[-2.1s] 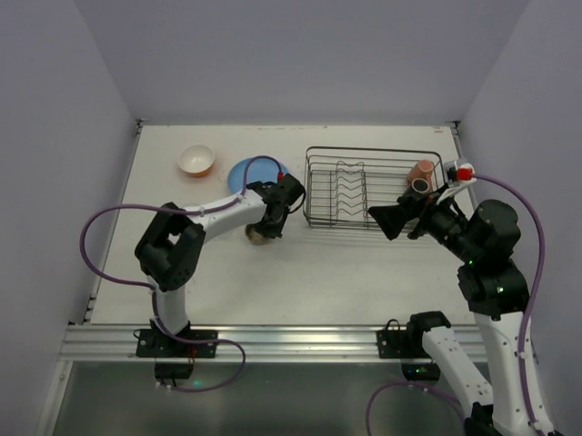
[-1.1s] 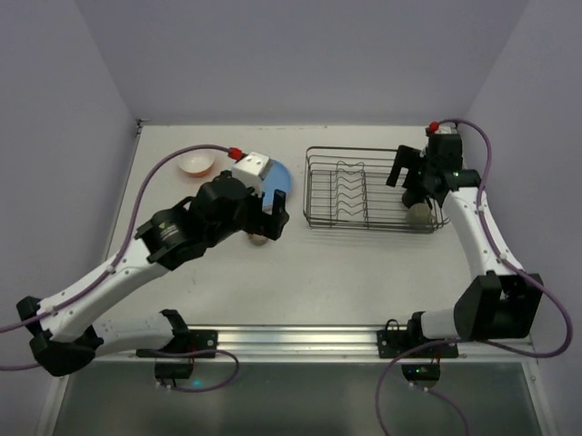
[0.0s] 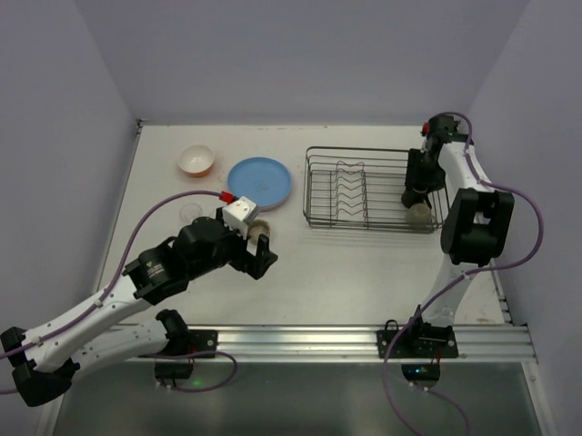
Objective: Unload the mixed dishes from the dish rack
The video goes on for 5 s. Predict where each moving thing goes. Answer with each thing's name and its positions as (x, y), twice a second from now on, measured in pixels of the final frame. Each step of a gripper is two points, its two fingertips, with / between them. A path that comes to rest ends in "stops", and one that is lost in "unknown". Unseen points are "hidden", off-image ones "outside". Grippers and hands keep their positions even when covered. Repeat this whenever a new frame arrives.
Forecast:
dark brown mug: (415, 193) (411, 192) (408, 168) (371, 171) (357, 202) (354, 202) (350, 201) (346, 199) hidden (276, 256) (283, 261)
robot's left gripper: (250, 237)/(277, 256) (250, 237)/(277, 256) (247, 235)/(275, 253) (287, 202)/(306, 228) (330, 200)/(333, 235) (345, 212)/(345, 223) (345, 210)/(345, 211) (320, 206)/(320, 206) (281, 232)/(281, 232) (285, 263)/(285, 263) (290, 268)/(291, 268)
robot's right gripper: (409, 189)/(427, 191) (406, 186)/(424, 188) (405, 162)/(423, 164) (365, 179)/(370, 175) (366, 212)/(360, 202) (365, 211)/(359, 199) (364, 209)/(362, 189) (361, 195)/(372, 178) (393, 191)/(425, 185) (392, 195)/(425, 190) (389, 198)/(422, 191)

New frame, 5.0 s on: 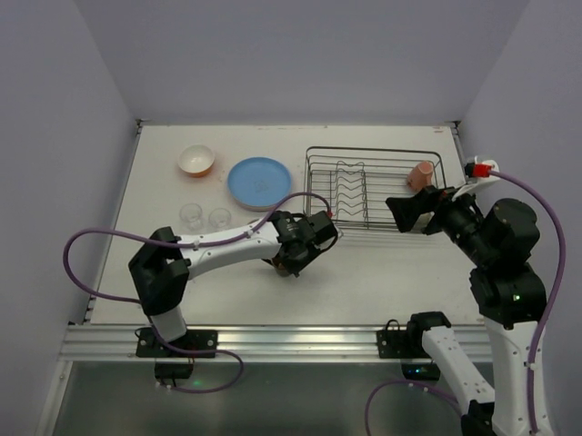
robot's left gripper: (291, 268)/(291, 268) (287, 264)/(289, 266) (279, 240)/(300, 262) (243, 215)/(273, 237) (241, 229)/(270, 250) (247, 232)/(275, 254) stops
robot's right gripper: (389, 198)/(423, 191) (388, 200)/(421, 193) (383, 188)/(416, 189) (397, 160)/(427, 165) (405, 162)/(435, 161) (408, 167)/(437, 165) (410, 173)/(433, 170) (411, 173)/(430, 171) (409, 172)/(428, 171) (410, 176)/(429, 178) (411, 174)/(430, 176)

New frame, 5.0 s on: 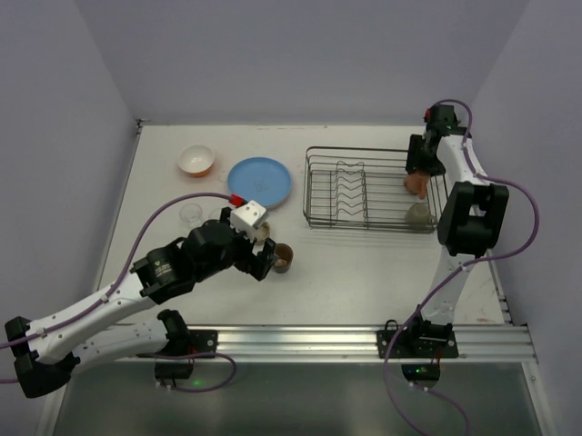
pink mug: (417, 182) (417, 180) (409, 183) (400, 184) (391, 172) (375, 168) (369, 168) (367, 177) (367, 181) stops
robot's left gripper: (250, 235)/(277, 256) (250, 235)/(277, 256) (250, 235)/(278, 257) (250, 235)/(278, 256) (248, 233)/(276, 253) (254, 224)/(283, 240) (300, 187)/(324, 204) (340, 167)/(356, 189) (344, 171)/(359, 189) (358, 184)/(361, 188) (361, 186)/(361, 186)
robot's right gripper: (411, 173)/(430, 175) (411, 170)/(430, 172) (404, 173)/(422, 177) (394, 175)/(411, 180) (390, 161)/(406, 167) (377, 157)/(387, 164) (374, 158)/(374, 162) (373, 173)/(369, 173) (373, 173)/(369, 173) (374, 171)/(370, 170) (376, 172)/(372, 170)

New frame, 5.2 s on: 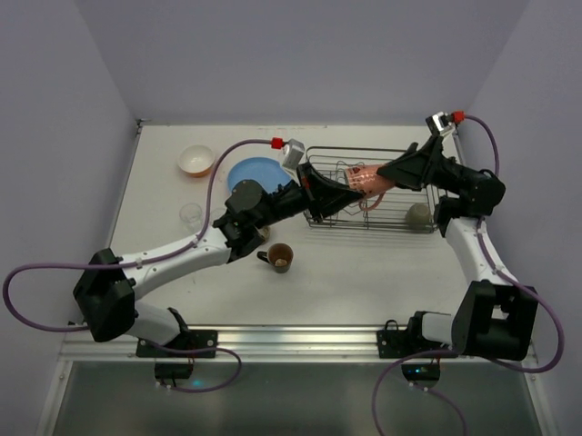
pink mug: (369, 183) (325, 177) (259, 201) (234, 228) (235, 242) (237, 255) (238, 261) stops
robot's left gripper: (362, 192)/(362, 192) (335, 182)/(335, 182) (251, 210)/(252, 210) (244, 246)/(244, 246) (246, 263)/(247, 263) (244, 261)/(252, 264) (235, 229)/(266, 241) (204, 207)/(237, 218) (208, 217)/(241, 228) stops
robot's right gripper: (378, 170)/(369, 172) (396, 164)/(391, 164) (396, 154)/(419, 155) (389, 174)/(415, 172) (387, 179)/(414, 172) (385, 181)/(411, 174) (384, 175)/(410, 175) (405, 191)/(434, 199) (408, 202)/(434, 205) (409, 210)/(433, 211) (408, 214)/(430, 215)

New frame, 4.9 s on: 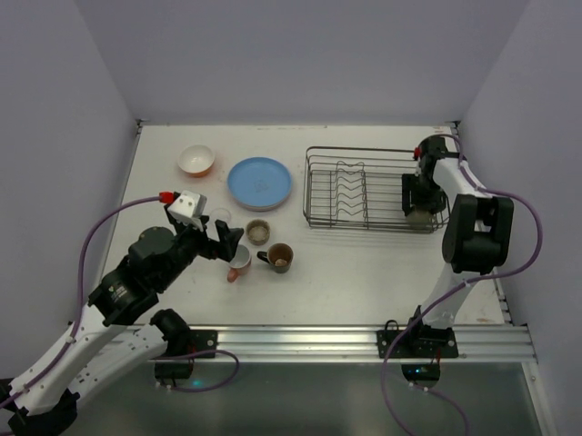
small olive-grey mug: (418, 216) (412, 213) (400, 189) (383, 167) (360, 185) (357, 204) (356, 207) (354, 205) (321, 193) (239, 187) (200, 231)
robot's left gripper: (210, 217)/(243, 229) (210, 217)/(243, 229) (211, 217)/(243, 229) (233, 213)/(261, 228) (321, 213)/(329, 246) (341, 206)/(344, 252) (353, 221)/(354, 231) (355, 222)/(355, 222) (330, 205)/(330, 206) (224, 180)/(224, 180) (211, 229)/(212, 229)
robot's right gripper: (408, 214)/(430, 215) (402, 211)/(423, 213) (392, 189)/(413, 194) (376, 157)/(390, 163) (355, 181)/(356, 182) (355, 204)/(353, 199) (353, 208)/(350, 203) (354, 211)/(351, 200) (358, 199)/(372, 187) (359, 200)/(378, 189) (363, 212)/(384, 196)

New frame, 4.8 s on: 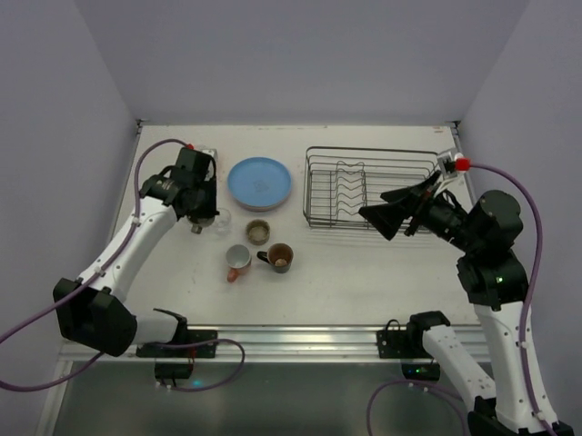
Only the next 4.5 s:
small olive-grey mug: (202, 218) (198, 253) (198, 263) stops
robot's left gripper: (212, 214)/(213, 214) (210, 253)/(210, 253) (209, 258)/(209, 258) (210, 259)/(210, 259) (204, 260)/(217, 258) (195, 235)/(221, 230) (145, 216)/(184, 208) (110, 232)/(152, 222) (106, 236)/(148, 226) (110, 232)/(152, 224)
robot's right gripper: (361, 207)/(382, 193) (365, 217)/(386, 199) (365, 224)/(385, 203) (364, 226)/(385, 205) (366, 225)/(389, 204) (371, 207)/(403, 199) (397, 216)/(433, 213) (429, 235)/(469, 239) stops

